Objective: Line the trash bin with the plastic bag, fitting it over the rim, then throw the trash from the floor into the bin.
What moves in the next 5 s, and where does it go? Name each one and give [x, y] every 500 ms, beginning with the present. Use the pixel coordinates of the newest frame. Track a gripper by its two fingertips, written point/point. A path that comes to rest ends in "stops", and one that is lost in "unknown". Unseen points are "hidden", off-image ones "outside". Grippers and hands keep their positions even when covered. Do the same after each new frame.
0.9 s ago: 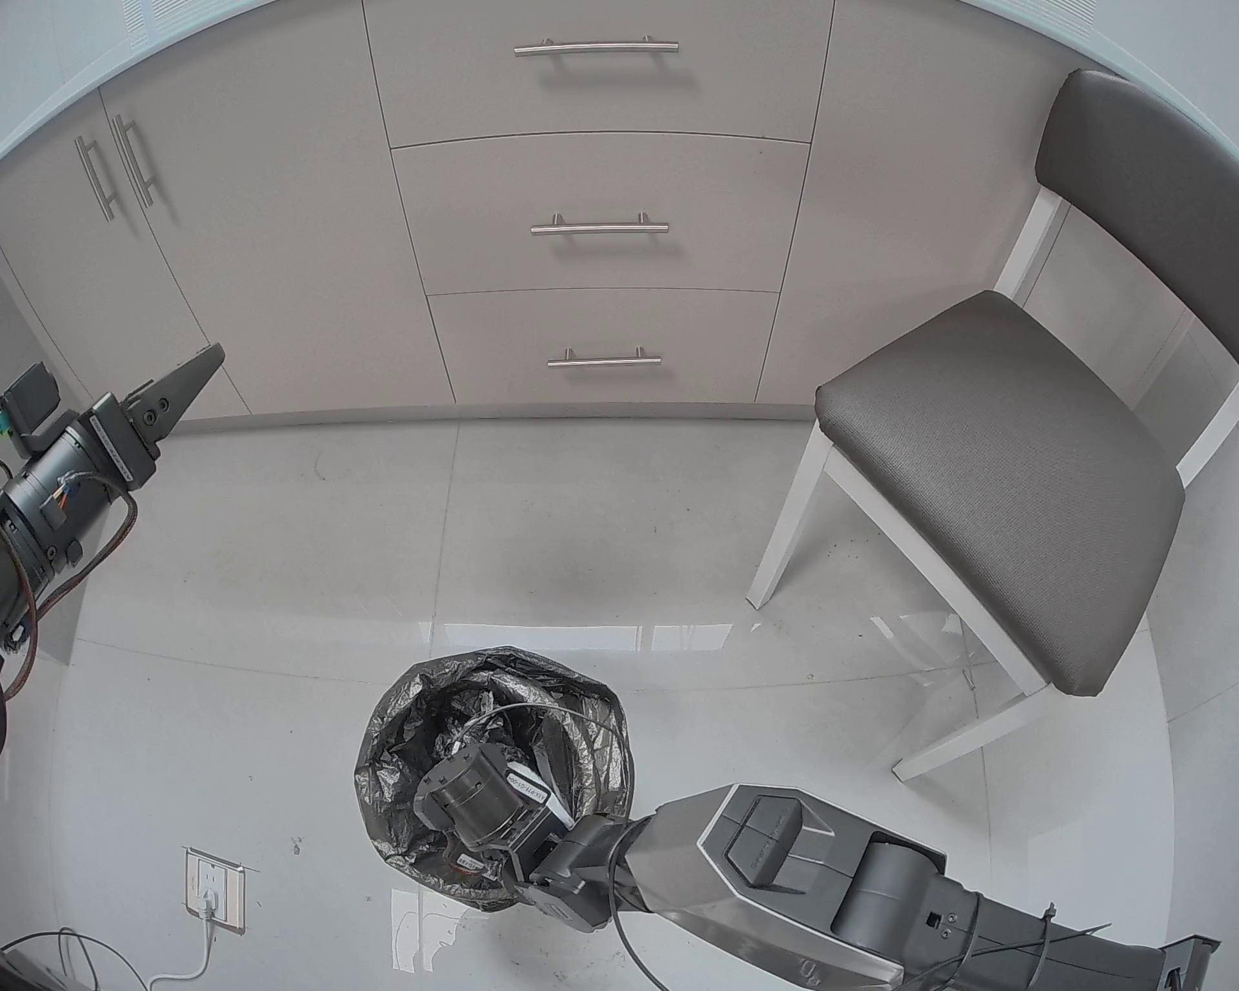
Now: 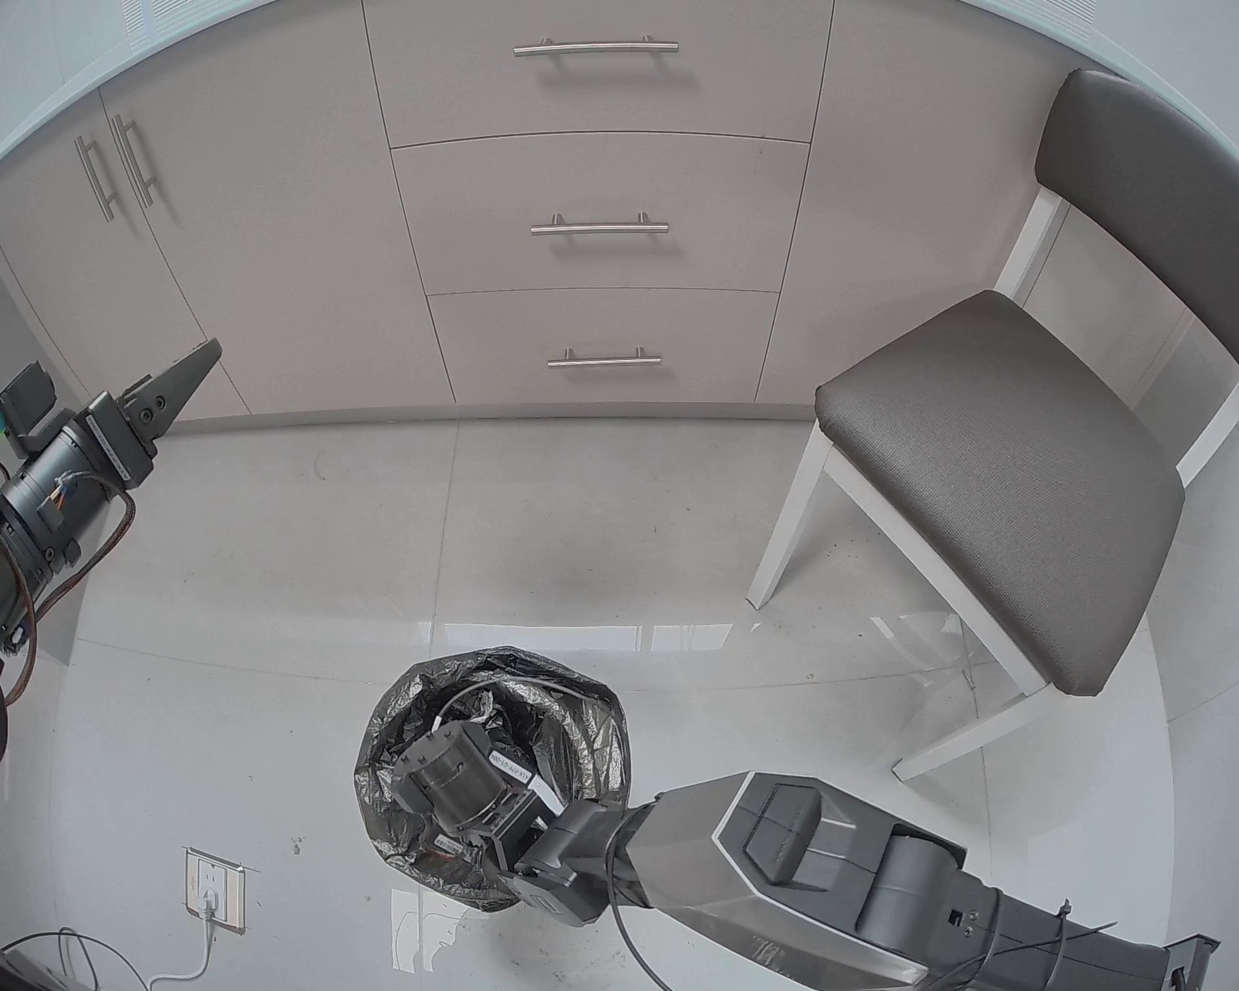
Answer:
robot's left gripper: [149, 383]/[211, 348] [147, 385]/[209, 350] [146, 385]/[208, 350] [147, 398]/[224, 403] [128, 535]/[213, 585] [41, 702]/[132, 792] [33, 806]/[135, 875] [50, 831]/[135, 873] [59, 834]/[146, 882] [55, 834]/[139, 876] [59, 834]/[149, 882]
robot's right gripper: [454, 772]/[456, 769] [465, 647]/[468, 644] [529, 521]/[533, 518] [710, 416]/[715, 412] [972, 412]/[975, 407] outside outside outside stops

